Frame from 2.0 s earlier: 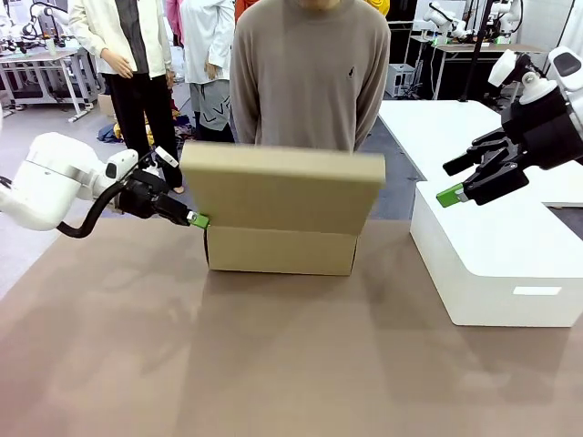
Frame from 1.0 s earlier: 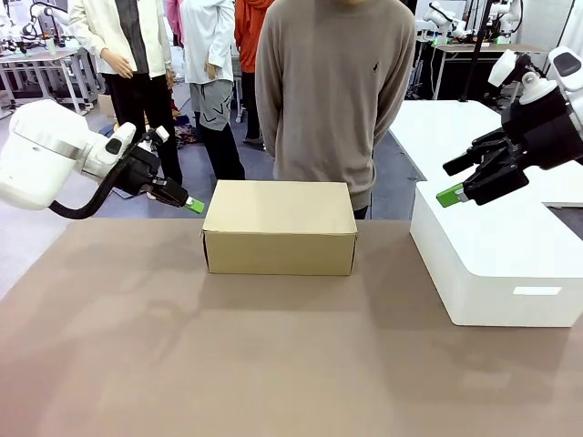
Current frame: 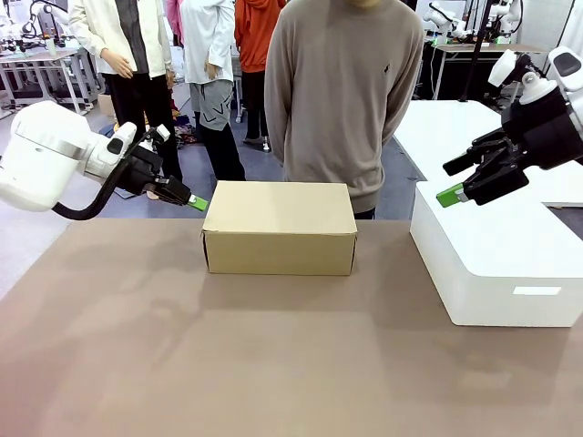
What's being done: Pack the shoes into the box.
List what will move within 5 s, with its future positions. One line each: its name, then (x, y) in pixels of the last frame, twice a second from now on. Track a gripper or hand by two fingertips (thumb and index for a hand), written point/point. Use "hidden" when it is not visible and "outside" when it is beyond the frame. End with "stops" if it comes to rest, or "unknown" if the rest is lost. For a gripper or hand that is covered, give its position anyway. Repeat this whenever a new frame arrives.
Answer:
robot's left gripper: (206, 206)/(206, 206) (191, 208)/(191, 208) (157, 202)/(157, 198) (121, 201)/(123, 188) (110, 212)/(110, 192) (110, 218)/(110, 197) stops
robot's right gripper: (447, 172)/(440, 200) (447, 172)/(440, 200) (435, 167)/(429, 187) (387, 138)/(384, 144) (350, 148)/(350, 148) (344, 151)/(344, 152) (343, 149)/(343, 149) (309, 149)/(308, 149) (302, 175)/(302, 175) (296, 181)/(296, 181) (296, 183)/(296, 183)

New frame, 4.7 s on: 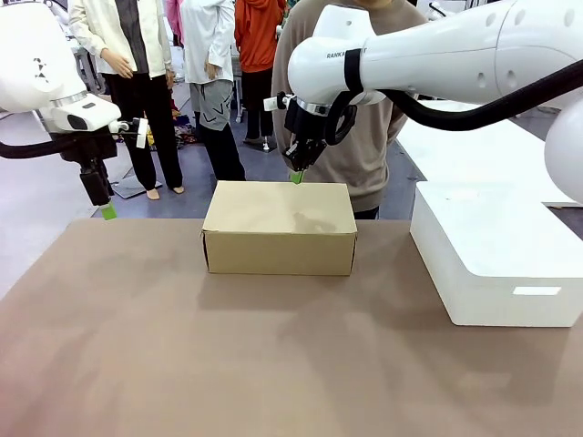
tan cardboard shoebox: (280, 229) (280, 229) (280, 229) (280, 229) (280, 229) (280, 229) (280, 229) (280, 229) (280, 229) (280, 229) (279, 212)
hand on the left: outside outside outside outside outside outside outside (269, 192)/(263, 201) (212, 191)/(207, 196) (192, 214)/(193, 225) (206, 187)/(204, 211)
hand on the right: outside outside outside outside outside outside outside outside (379, 205)/(379, 213) (367, 218)/(367, 230) (354, 189)/(356, 220)
robot's right gripper: (296, 182)/(296, 182) (296, 186)/(295, 186) (294, 201)/(293, 201) (292, 197)/(292, 197) (300, 169)/(299, 170) (311, 171)/(311, 171) (348, 192)/(346, 194) (401, 221)/(383, 233) (418, 230)/(389, 250) stops

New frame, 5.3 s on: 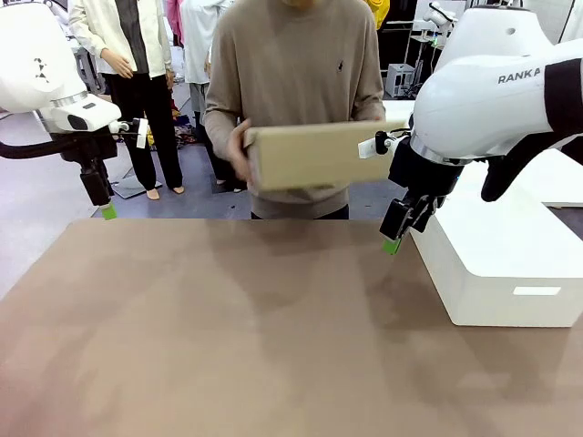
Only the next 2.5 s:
tan cardboard shoebox: (326, 156) (446, 118) (465, 146) (466, 150) stops
hand on the left: (250, 120)/(248, 168) (407, 115)/(429, 130) (432, 128)/(449, 142) (393, 169)/(397, 182) outside outside
hand on the right: (379, 118)/(397, 143) (423, 80)/(445, 90) outside outside outside outside

